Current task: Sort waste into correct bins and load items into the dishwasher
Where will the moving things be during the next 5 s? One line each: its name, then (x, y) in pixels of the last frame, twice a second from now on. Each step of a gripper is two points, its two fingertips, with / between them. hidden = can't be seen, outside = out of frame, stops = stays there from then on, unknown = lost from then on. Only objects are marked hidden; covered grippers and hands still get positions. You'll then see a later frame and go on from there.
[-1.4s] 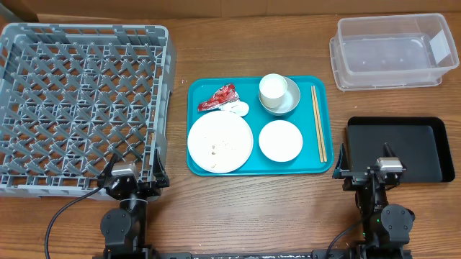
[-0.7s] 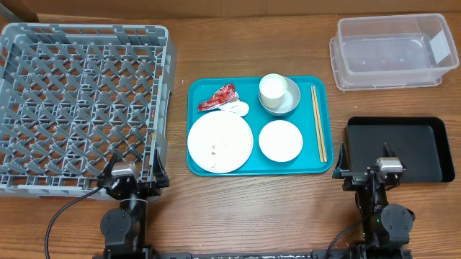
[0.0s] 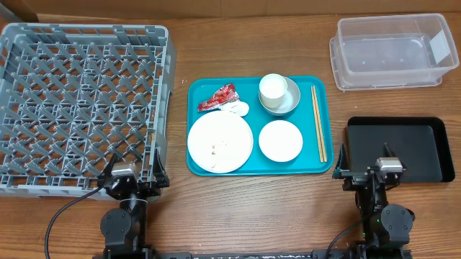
pale pink bowl: (280, 141) (280, 141) (280, 141) (280, 141) (280, 141) (280, 141) (280, 141) (280, 141) (278, 141) (227, 103) (177, 64)
robot's left gripper: (118, 155)/(155, 151) (118, 155)/(155, 151) (150, 146)/(171, 151) (156, 132)/(182, 142) (228, 116)/(262, 127) (273, 134)/(304, 154) (286, 127)/(311, 144) (293, 145)/(308, 154) (287, 158)/(292, 161) (294, 148)/(294, 149) (222, 55)/(222, 55)

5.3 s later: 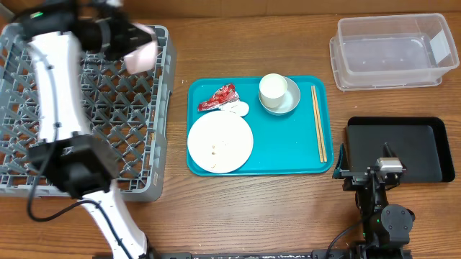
pale pink bowl: (140, 49) (93, 67) (89, 73) (93, 77) (98, 81) (98, 88) (96, 99) (94, 107) stops
grey bowl: (279, 96) (279, 96) (279, 96) (279, 96) (279, 96) (279, 96) (279, 96) (279, 96) (279, 95) (278, 95) (267, 92)
robot's left gripper: (149, 38)/(149, 38) (93, 59)/(93, 59) (90, 64)/(90, 64) (109, 63)/(109, 63) (105, 71)/(105, 71) (97, 84)/(96, 73) (51, 71)/(63, 50) (118, 63)/(123, 60) (248, 67)/(268, 75) (282, 86)/(296, 96) (277, 89)/(277, 89)

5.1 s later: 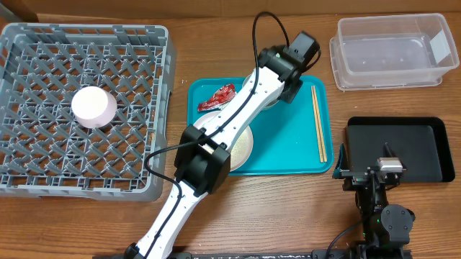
white cup: hidden hidden (136, 24) (108, 49) (107, 50) (114, 50) (122, 50) (118, 54) (113, 58) stops
robot's left gripper: (277, 87)/(277, 87) (246, 20)/(246, 20) (124, 10)/(124, 10) (98, 41)/(98, 41) (99, 42)/(98, 42) (119, 38)/(119, 38) (115, 42)/(115, 42) (117, 46)/(117, 46) (101, 53)/(101, 50) (77, 57)/(74, 52) (81, 11)/(81, 11)

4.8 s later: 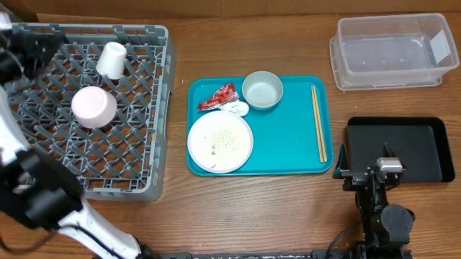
robot's left gripper: (62, 35)/(62, 35) (122, 26)/(123, 26) (117, 46)/(117, 46) (114, 44)/(114, 44) (119, 48)/(119, 48) (99, 55)/(99, 55) (103, 11)/(117, 5) (250, 60)/(276, 71) (276, 97)/(292, 112) (271, 104)/(273, 106) (275, 68)/(276, 68)

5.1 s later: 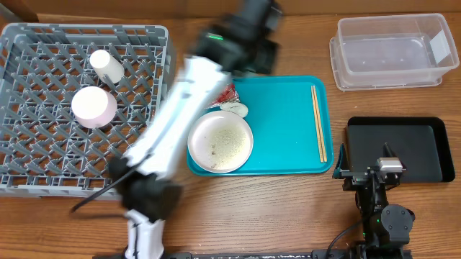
grey bowl: hidden hidden (120, 114) (111, 119) (99, 125) (97, 133) (96, 135) (92, 137) (88, 139) (81, 155) (76, 161)
robot's left gripper: (256, 56)/(256, 56) (110, 84)/(110, 84) (127, 102)/(127, 102) (100, 108)/(100, 108) (95, 111)/(95, 110) (91, 117)/(91, 116) (91, 118)/(91, 118) (86, 121)/(86, 121) (82, 123)/(80, 119) (47, 141)/(49, 108) (65, 118)/(78, 102)

